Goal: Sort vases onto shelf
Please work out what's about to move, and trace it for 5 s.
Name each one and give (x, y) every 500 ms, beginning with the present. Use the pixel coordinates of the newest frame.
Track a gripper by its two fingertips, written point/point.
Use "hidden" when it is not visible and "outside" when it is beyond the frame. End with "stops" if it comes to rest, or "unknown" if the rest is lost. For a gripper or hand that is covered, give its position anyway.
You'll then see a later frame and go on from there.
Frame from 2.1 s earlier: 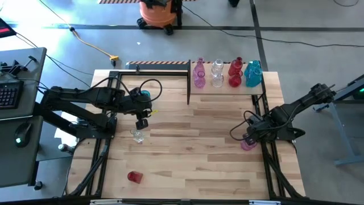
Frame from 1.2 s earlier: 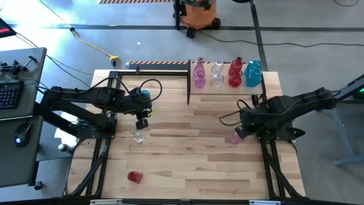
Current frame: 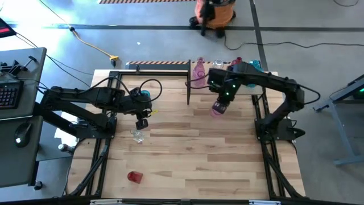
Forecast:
tall pink glass vase: (218, 102) (208, 92) (206, 89) (204, 86) (204, 84) (203, 82) (202, 81) (201, 79) stops
robot's right gripper: (221, 106)/(221, 106) (213, 97)/(213, 97) (210, 91)/(210, 91) (211, 91)/(211, 91) (210, 90)/(210, 90) (211, 86)/(211, 86) (210, 85)/(210, 85) stops

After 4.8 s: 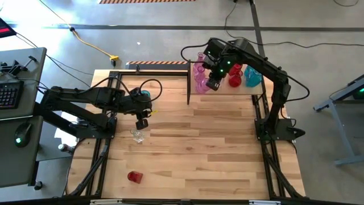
robot's right gripper: (210, 82)/(210, 82) (209, 82)/(209, 82) (208, 81)/(209, 80) (206, 80)/(207, 79) (203, 79)/(204, 78) (202, 78)/(203, 77) (203, 79)/(204, 77) (202, 78)/(204, 75) stops

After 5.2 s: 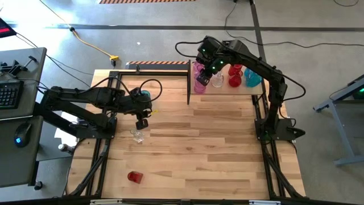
robot's left gripper: (151, 108)/(152, 112) (151, 108)/(152, 112) (151, 108)/(152, 112) (151, 108)/(152, 112) (151, 108)/(152, 112) (151, 108)/(152, 112) (152, 107)/(152, 111) (154, 107)/(153, 111) (151, 117)/(150, 121) (139, 117)/(139, 120) (136, 120)/(136, 124)
robot's right gripper: (201, 76)/(204, 73) (201, 76)/(203, 73) (201, 76)/(204, 73) (207, 74)/(209, 71) (219, 76)/(222, 72) (222, 76)/(224, 73) (219, 83)/(222, 80) (217, 88)/(221, 86) stops

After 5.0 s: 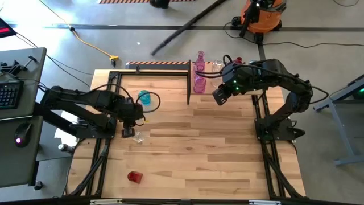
clear glass vase: (138, 136) (138, 136) (138, 136) (138, 136) (138, 136) (140, 135) (141, 135) (141, 135) (145, 133) (156, 125) (169, 117)
robot's left gripper: (136, 120)/(136, 124) (133, 124)/(133, 127) (133, 126)/(133, 129) (135, 126)/(135, 129) (135, 127)/(135, 130) (136, 128)/(136, 129) (136, 129)/(136, 129) (136, 129)/(136, 130) (138, 130)/(138, 130) (147, 124)/(147, 125) (158, 114)/(158, 114)
robot's right gripper: (217, 91)/(220, 88) (217, 92)/(220, 89) (217, 91)/(220, 89) (217, 91)/(220, 89) (217, 92)/(220, 89) (217, 92)/(220, 89) (215, 95)/(218, 92) (211, 100)/(214, 96) (209, 107)/(213, 102) (206, 109)/(210, 101) (190, 112)/(191, 102)

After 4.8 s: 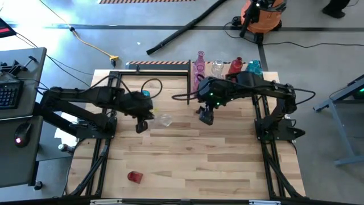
clear glass vase: (163, 120) (173, 114) (178, 111) (181, 110) (182, 110) (183, 111) (184, 112) (185, 112) (189, 111) (207, 94) (222, 82)
robot's left gripper: (154, 117)/(154, 117) (163, 110)/(163, 111) (167, 107)/(167, 107) (171, 107)/(171, 107) (171, 107)/(171, 108) (171, 107)/(171, 109) (171, 108)/(172, 110) (171, 107)/(172, 110) (167, 104)/(167, 108) (159, 98)/(160, 102) (158, 98)/(159, 101)
robot's right gripper: (197, 112)/(200, 103) (180, 114)/(181, 104) (170, 114)/(170, 104) (170, 116)/(170, 106) (170, 115)/(170, 107) (170, 114)/(171, 110) (170, 114)/(171, 110) (173, 114)/(173, 110) (177, 111)/(178, 108) (189, 93)/(191, 89) (222, 74)/(224, 71)

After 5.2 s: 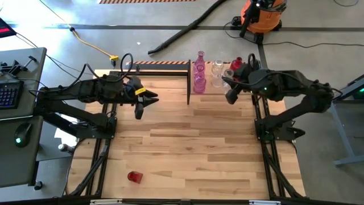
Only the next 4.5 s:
clear glass vase: (227, 79) (225, 89) (222, 90) (220, 88) (220, 88) (219, 87) (219, 85) stops
robot's right gripper: (223, 76)/(226, 73) (221, 82)/(224, 80) (220, 83)/(223, 81) (220, 83)/(223, 81) (219, 81)/(222, 80) (217, 82)/(220, 80) stops

